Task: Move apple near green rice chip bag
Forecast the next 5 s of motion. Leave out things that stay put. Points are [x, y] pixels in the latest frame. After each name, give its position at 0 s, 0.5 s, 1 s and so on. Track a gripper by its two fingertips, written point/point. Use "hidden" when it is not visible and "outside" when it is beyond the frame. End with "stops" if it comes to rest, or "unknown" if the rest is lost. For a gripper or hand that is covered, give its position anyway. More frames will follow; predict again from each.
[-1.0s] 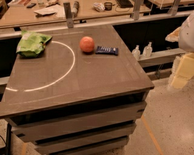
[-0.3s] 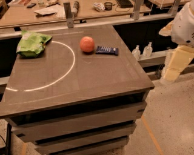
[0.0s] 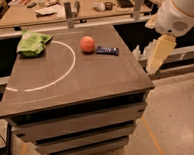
red apple: [87, 45] [87, 45] [87, 45] [87, 45] [87, 45] [86, 45] [84, 46] [77, 42] [65, 37] [58, 38] [55, 43]
robot gripper with yellow fingers: [151, 72]/[150, 62] [123, 58]/[123, 48] [103, 52]/[104, 42] [95, 53]/[96, 42] [89, 55]/[90, 43] [85, 56]/[86, 43] [83, 54]/[84, 43] [75, 50]/[76, 40] [64, 45]/[65, 35] [57, 47]/[58, 36] [53, 52]/[54, 41]

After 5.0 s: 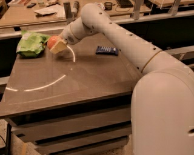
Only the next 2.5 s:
red apple: [55, 43] [52, 44] [50, 44] [50, 45] [53, 48] [51, 48]
robot gripper with yellow fingers: [53, 52]/[54, 41] [50, 53]/[51, 42] [48, 53]/[49, 42] [46, 55]/[48, 42] [46, 61]/[50, 43] [47, 60]/[51, 43]

